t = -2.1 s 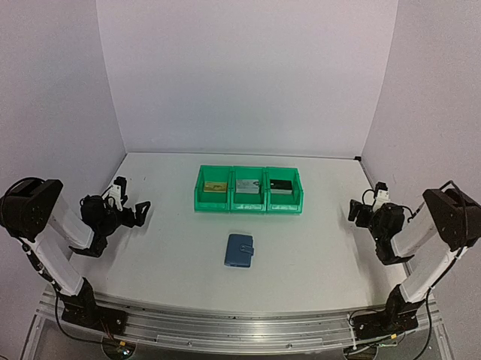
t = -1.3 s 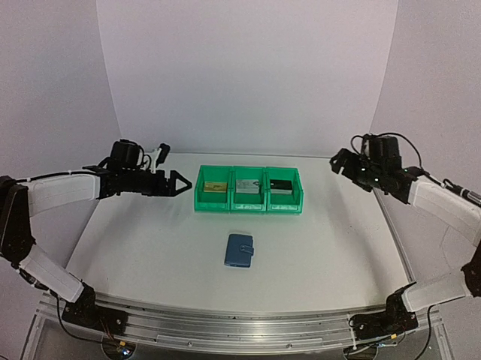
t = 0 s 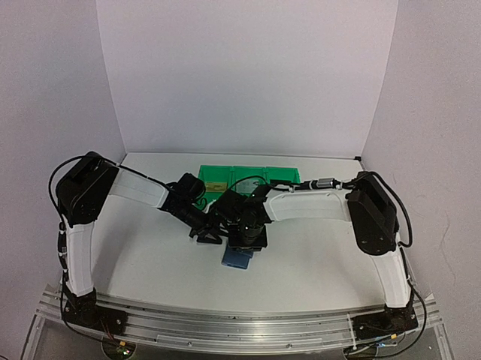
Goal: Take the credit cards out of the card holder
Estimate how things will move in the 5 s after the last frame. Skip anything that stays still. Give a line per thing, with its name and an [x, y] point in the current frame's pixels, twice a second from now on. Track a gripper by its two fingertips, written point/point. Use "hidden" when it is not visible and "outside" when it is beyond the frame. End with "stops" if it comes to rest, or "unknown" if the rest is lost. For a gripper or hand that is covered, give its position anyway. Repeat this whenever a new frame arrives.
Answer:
blue card holder: [238, 252] [237, 251] [236, 250] [236, 249] [235, 247] [234, 245] [233, 242] [229, 241] [222, 239] [220, 239] [218, 238]
robot's left gripper: [222, 243]/[232, 237] [230, 247]/[232, 246] [229, 246]/[230, 246] [226, 244]/[227, 243] [225, 243]/[226, 243] [224, 241]/[227, 239] [212, 236]/[220, 231] [209, 236]/[219, 230] [184, 228]/[198, 218] [184, 203]/[195, 196] [202, 203]/[212, 196]
robot's right gripper: [238, 249]/[248, 249] [242, 247]/[242, 247] [243, 245]/[243, 245] [274, 251]/[276, 251] [245, 213]/[258, 215] [231, 243]/[247, 248] [234, 237]/[248, 242] [221, 230]/[233, 235] [197, 238]/[208, 242] [194, 242]/[205, 244] [191, 235]/[205, 238]

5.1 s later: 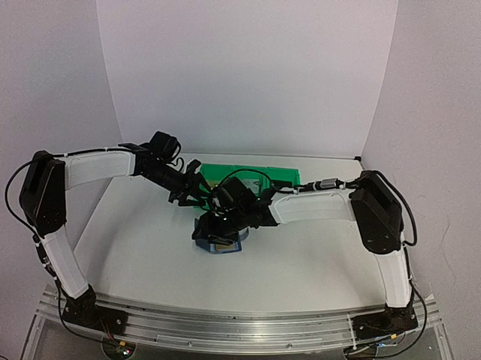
blue card holder: [218, 238] [217, 238] [215, 240] [215, 239] [216, 238] [216, 237] [213, 239] [209, 240] [207, 240] [206, 238] [202, 237]
gold credit card: [224, 238] [224, 238] [223, 238] [222, 237] [223, 236] [222, 235] [217, 238] [211, 238] [207, 237] [201, 236] [196, 236]
robot's left gripper: [204, 204]/[213, 196] [209, 213]/[217, 206] [207, 240]/[214, 236] [214, 237]/[218, 235] [217, 235]/[217, 235] [216, 234]/[216, 234] [213, 236]/[213, 236] [204, 235]/[204, 235] [201, 234]/[201, 234] [194, 234]/[194, 234] [190, 233]/[190, 233]
robot's right gripper: [194, 236]/[208, 240] [231, 216]/[239, 220] [234, 236]/[241, 238] [234, 236]/[239, 239] [234, 235]/[239, 238] [232, 235]/[239, 239] [235, 239]/[236, 240] [234, 240]/[234, 240] [232, 239]/[235, 240] stops

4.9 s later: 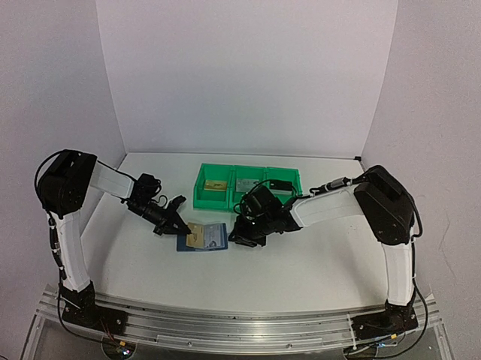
gold credit card: [195, 236] [197, 235] [199, 234] [197, 236] [189, 232] [177, 220] [177, 183] [178, 158] [183, 159] [190, 172] [194, 182]
robot's left gripper: [189, 232]/[189, 232] [192, 230]/[192, 230] [193, 230]/[193, 230] [191, 231]/[191, 231] [181, 230]/[181, 230] [171, 217]/[171, 217] [171, 181]/[171, 181] [171, 156]/[171, 156] [175, 158]/[175, 158] [174, 165]/[176, 164] [166, 194]/[165, 219]
robot's right gripper: [230, 239]/[236, 241] [213, 226]/[224, 229] [203, 232]/[214, 237] [204, 232]/[211, 237] [209, 232]/[215, 237] [210, 232]/[217, 237] [219, 193]/[234, 202] [186, 164]/[201, 174] [181, 167]/[185, 171] [186, 176]/[186, 176] [192, 190]/[192, 190]

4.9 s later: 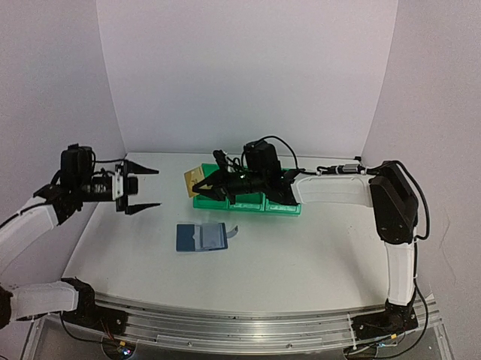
gold credit card: [195, 182] [190, 183] [185, 183] [185, 187] [195, 194] [210, 188] [219, 183] hidden hidden hidden hidden
robot's left gripper: [159, 174]/[160, 203] [175, 187]/[174, 200] [178, 185]/[178, 190] [179, 183]/[179, 183] [191, 195]/[191, 195] [216, 174]/[216, 174] [209, 175]/[209, 175] [213, 179]/[213, 179] stops
robot's right gripper: [194, 189]/[194, 189] [187, 189]/[187, 189] [184, 190]/[184, 190] [184, 192]/[184, 192] [205, 188]/[216, 202] [273, 159]/[291, 177] [284, 163]/[303, 180] [285, 169]/[305, 184] stops

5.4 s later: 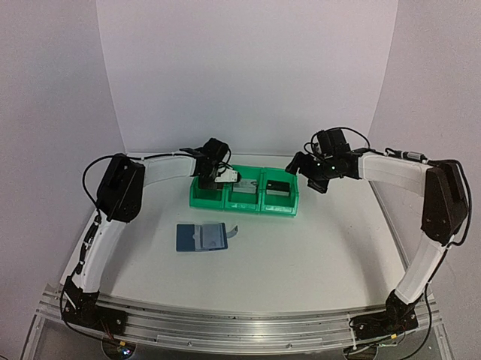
robot's left gripper: [210, 179]/[210, 179] [212, 179]/[212, 179] [208, 178]/[208, 178] [207, 176]/[207, 179] [208, 172]/[207, 183] [208, 169]/[206, 188] [208, 169]/[206, 189] [209, 158]/[212, 175] [210, 172]/[210, 172] [208, 187]/[208, 187] [208, 194]/[208, 194]
robot's right gripper: [287, 170]/[307, 184] [283, 179]/[304, 191] [282, 186]/[301, 195] stops

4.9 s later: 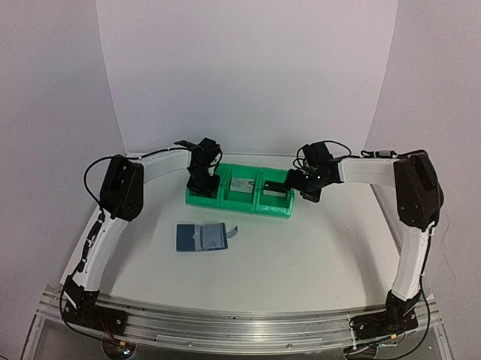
robot's left gripper: [208, 196]/[208, 196] [212, 189]/[212, 189] [212, 190]/[212, 190] [210, 189]/[210, 189] [211, 189]/[211, 189] [208, 164]/[215, 164] [184, 162]/[194, 163] [178, 185]/[188, 187] [174, 210]/[181, 218] [166, 225]/[171, 236] [170, 219]/[182, 222]
robot's right gripper: [283, 187]/[302, 196] [281, 187]/[301, 195] [280, 188]/[299, 196] [280, 188]/[299, 196] [280, 188]/[299, 196] [283, 189]/[296, 193] [288, 188]/[293, 188] [289, 185]/[294, 185] [285, 174]/[300, 176] [213, 217]/[227, 219] [215, 235]/[226, 236]

